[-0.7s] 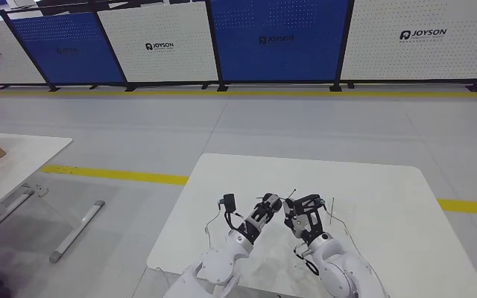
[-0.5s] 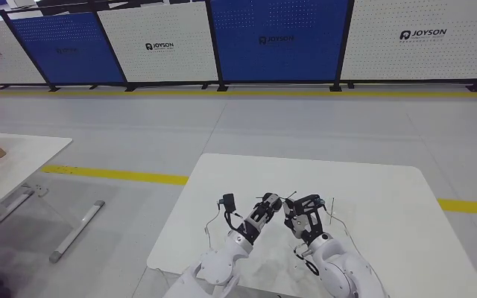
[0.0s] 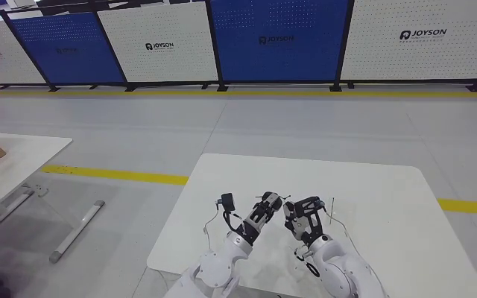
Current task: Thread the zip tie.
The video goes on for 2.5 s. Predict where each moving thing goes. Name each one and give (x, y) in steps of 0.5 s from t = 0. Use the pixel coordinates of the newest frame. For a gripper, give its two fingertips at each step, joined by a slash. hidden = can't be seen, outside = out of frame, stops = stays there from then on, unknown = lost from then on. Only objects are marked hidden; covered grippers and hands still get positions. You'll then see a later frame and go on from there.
black zip tie: (275, 198) (272, 198) (268, 194) (262, 191) (258, 189) (255, 187)
robot's left gripper: (277, 191)/(277, 191) (276, 191)/(276, 191) (268, 187)/(268, 187) (262, 185)/(262, 185) (258, 183)/(258, 183) (255, 181)/(255, 181)
robot's right gripper: (282, 205)/(282, 205) (282, 207)/(282, 207) (289, 201)/(314, 195) (334, 196)/(360, 202) (336, 195)/(362, 202) (364, 192)/(384, 204)

